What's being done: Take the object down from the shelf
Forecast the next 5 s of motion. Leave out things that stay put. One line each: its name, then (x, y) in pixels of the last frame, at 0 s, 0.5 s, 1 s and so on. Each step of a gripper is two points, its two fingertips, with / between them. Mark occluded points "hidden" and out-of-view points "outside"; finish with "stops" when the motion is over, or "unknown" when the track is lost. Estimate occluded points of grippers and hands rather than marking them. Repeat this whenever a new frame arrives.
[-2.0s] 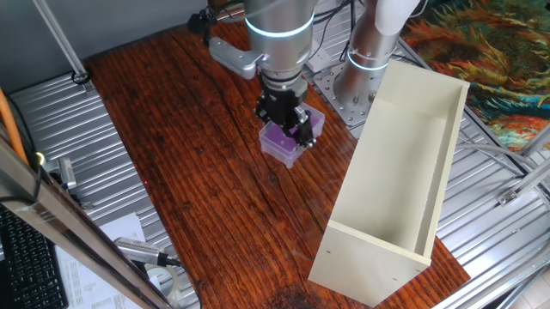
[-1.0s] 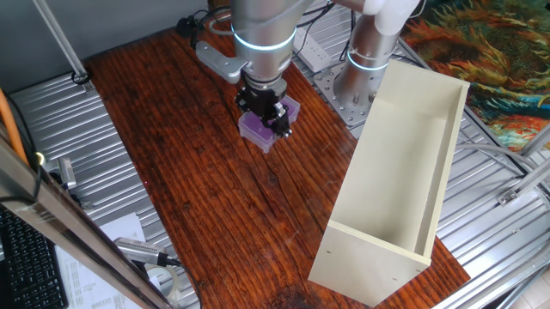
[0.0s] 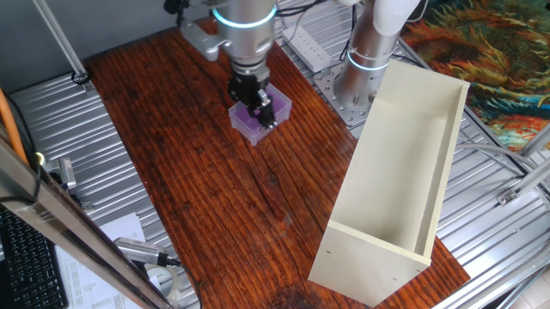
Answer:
clear plastic box with purple insert: (260, 113) (252, 114) (249, 115) (246, 115) (242, 118) (236, 122) (230, 126) (227, 130) (225, 132) (223, 135) (222, 138)
gripper: (262, 127)/(239, 106) (256, 127)/(232, 107) (255, 127)/(231, 108) (253, 129)/(232, 107) (240, 131)/(219, 111) (233, 136)/(213, 116) (229, 142)/(209, 122) (230, 142)/(209, 123) (229, 143)/(209, 123) (224, 149)/(206, 129) (224, 153)/(205, 134)

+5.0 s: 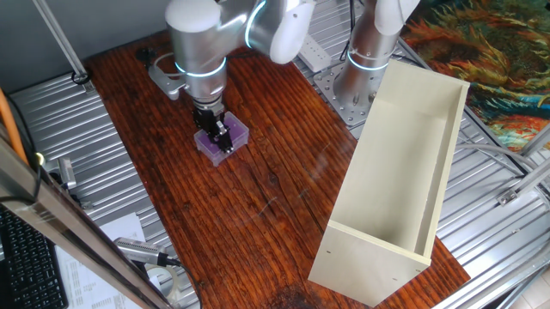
clear plastic box with purple insert: (222, 138) (222, 144) (223, 147) stops
gripper: (224, 153)/(204, 133) (224, 159)/(205, 139) (224, 161)/(205, 142) (224, 163)/(205, 144) (225, 163)/(205, 144) (225, 164)/(205, 145) (225, 164)/(206, 145) (225, 163)/(205, 145) (225, 163)/(205, 145) (226, 161)/(202, 141) (221, 155)/(198, 135)

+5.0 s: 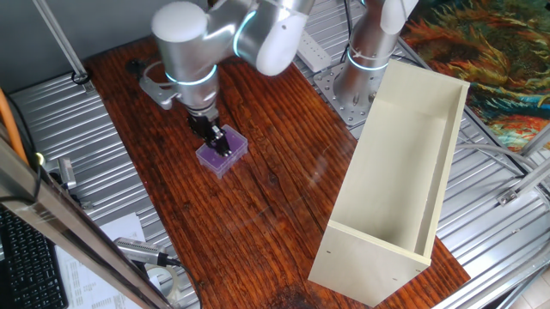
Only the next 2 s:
gripper: (221, 155)/(198, 135) (207, 141)/(190, 123) (190, 123)/(185, 117) (187, 107)/(187, 107) (188, 105)/(188, 105)

